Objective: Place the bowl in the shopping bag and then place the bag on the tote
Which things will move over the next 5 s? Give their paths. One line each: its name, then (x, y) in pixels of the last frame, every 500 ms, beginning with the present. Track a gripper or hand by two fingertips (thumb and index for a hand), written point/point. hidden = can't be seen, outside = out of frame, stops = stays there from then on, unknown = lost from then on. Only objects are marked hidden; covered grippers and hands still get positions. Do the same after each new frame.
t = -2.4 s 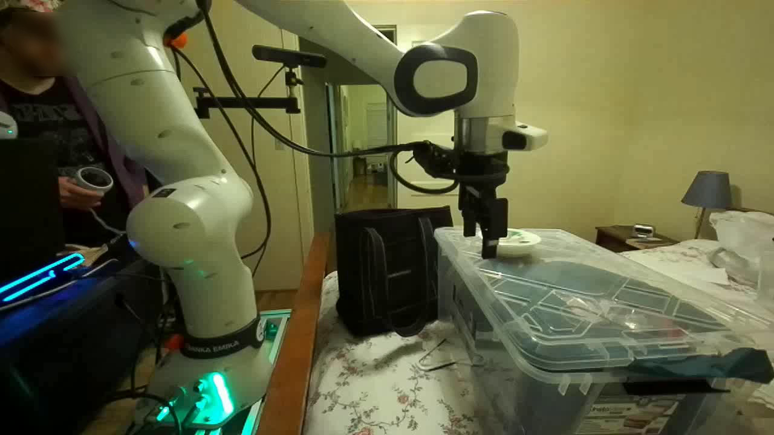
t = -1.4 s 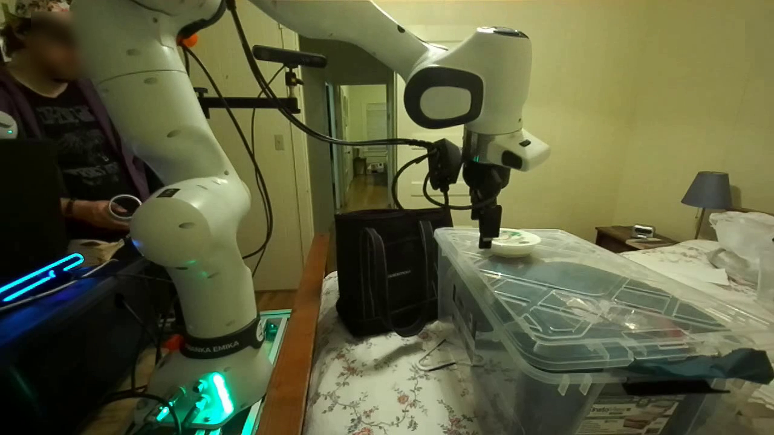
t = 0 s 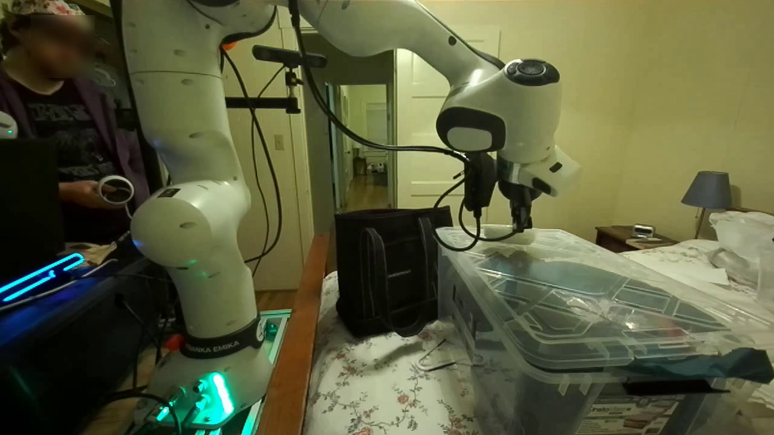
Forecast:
white bowl: (508, 237) (461, 205) (421, 189) (406, 196) (412, 199) hidden hidden hidden hidden hidden hidden
human hand: (110, 190)/(118, 203) (126, 167)/(133, 178) (137, 152)/(142, 163) (140, 148)/(144, 160) (139, 146)/(144, 158) (139, 157)/(145, 170) (132, 172)/(141, 184) (126, 160)/(137, 167) (102, 165)/(112, 173) (102, 169)/(112, 177) (117, 162)/(126, 171)
gripper: (518, 233)/(517, 230) (475, 189)/(474, 187) (429, 181)/(428, 179) (420, 186)/(418, 185) (431, 183)/(429, 182) (433, 184)/(422, 178) (500, 192)/(473, 182) (519, 217)/(489, 204) (477, 182)/(448, 172) (466, 180)/(438, 171) (431, 187)/(405, 180)

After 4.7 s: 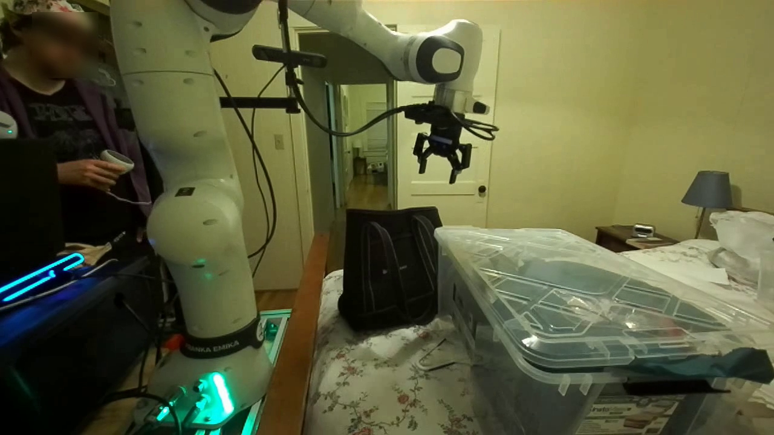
black shopping bag: (391, 268) (391, 268) (391, 268) (391, 268) (391, 268) (391, 268) (391, 262) (392, 247) (402, 239) (407, 231) (437, 202)
human hand: (111, 163)/(122, 170) (119, 161)/(128, 171) (103, 176)/(115, 185) (104, 184)/(116, 193) (106, 195)/(117, 203) (104, 186)/(116, 195) (101, 164)/(112, 172) (98, 132)/(110, 141) (103, 149)/(122, 164) (108, 117)/(128, 134) (95, 96)/(116, 114)
gripper: (452, 183)/(424, 174) (430, 189)/(403, 183) (436, 191)/(410, 189) (428, 199)/(402, 196) (424, 210)/(400, 207) (415, 222)/(404, 220) (413, 216)/(412, 216) (425, 185)/(423, 185) (430, 168)/(429, 168) (431, 160)/(429, 160) (439, 130)/(438, 130)

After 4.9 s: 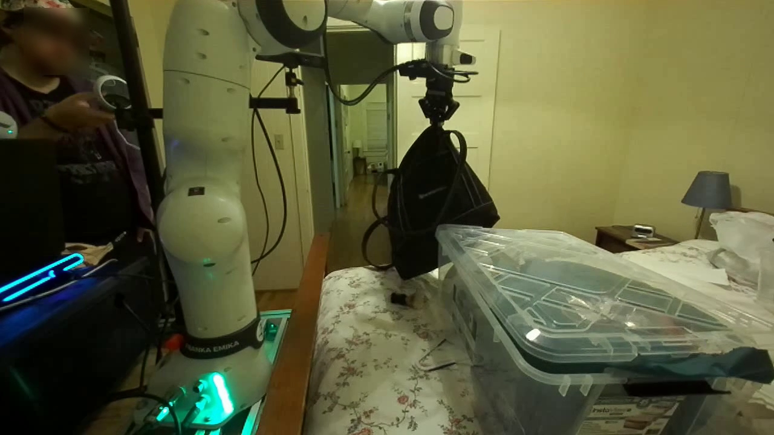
black shopping bag: (437, 205) (440, 183) (453, 177) (466, 172) (509, 156) (535, 151) (548, 156) (548, 172) (538, 187) (530, 196) (536, 193)
human hand: (96, 98)/(115, 117) (90, 83)/(121, 95) (96, 100)/(125, 113) (104, 118)/(130, 134) (67, 117)/(99, 129) outside outside outside outside outside (19, 123)/(39, 135)
gripper: (438, 134)/(437, 134) (444, 106)/(442, 105) (459, 83)/(457, 83) (473, 94)/(472, 94) (510, 72)/(509, 72) (539, 43)/(539, 43) (570, 47)/(569, 47) (570, 86)/(569, 87) (525, 131)/(524, 132) (507, 152)/(506, 153) (515, 90)/(511, 100)

